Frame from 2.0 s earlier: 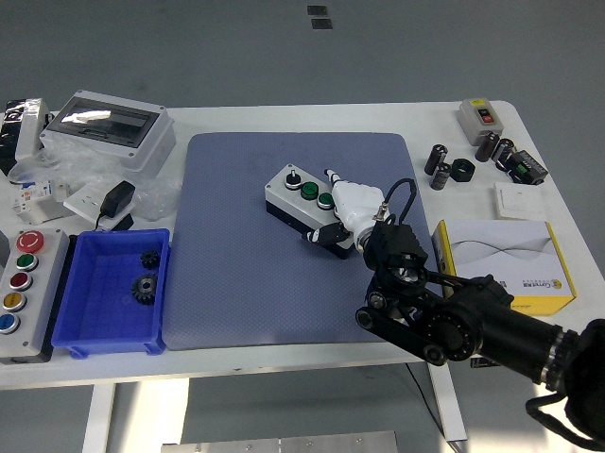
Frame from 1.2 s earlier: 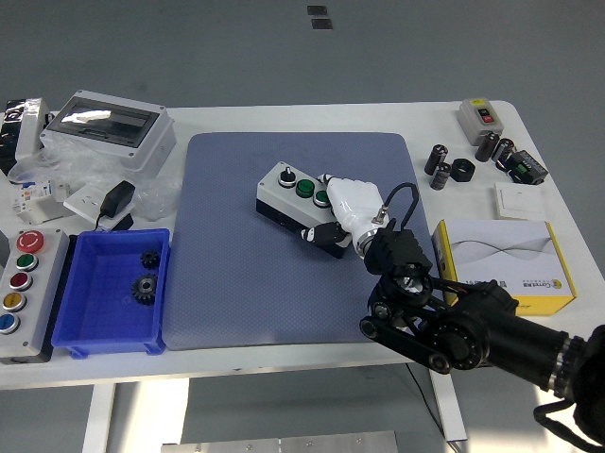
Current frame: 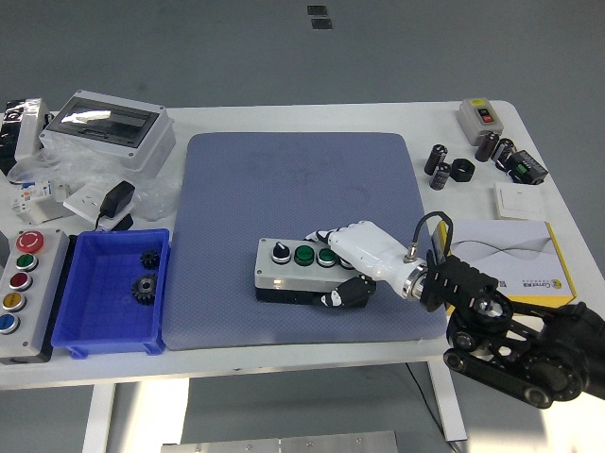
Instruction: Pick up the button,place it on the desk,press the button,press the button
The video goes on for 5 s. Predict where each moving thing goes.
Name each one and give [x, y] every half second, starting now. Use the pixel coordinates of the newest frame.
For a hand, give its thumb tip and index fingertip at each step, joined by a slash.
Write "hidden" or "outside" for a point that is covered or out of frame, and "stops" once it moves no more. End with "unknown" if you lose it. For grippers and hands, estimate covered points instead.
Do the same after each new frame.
grey control box with four buttons: [312, 272] [320, 270] [324, 265] [327, 263] [329, 265] [326, 267] stops
white and black robot hand: [315, 301]/[306, 238] [320, 297]/[313, 237] [329, 291]/[312, 235] [332, 290]/[317, 233] [334, 288]/[315, 235] [328, 284]/[310, 221] [334, 281]/[321, 219] [345, 284]/[334, 222] [354, 288]/[347, 226] [368, 239]/[370, 170] [380, 256]/[377, 200]

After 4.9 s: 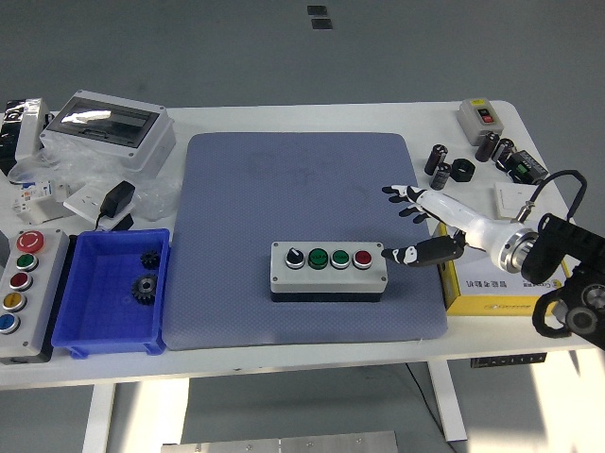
white and black robot hand: [382, 254]/[383, 190] [371, 264]/[355, 243] [341, 268]/[327, 251] [353, 271]/[341, 257] [356, 269]/[344, 256] [359, 265]/[344, 248] [369, 227]/[353, 204] [426, 156]/[427, 133] [533, 121]/[531, 103] [580, 116]/[545, 104] [586, 110]/[539, 100]

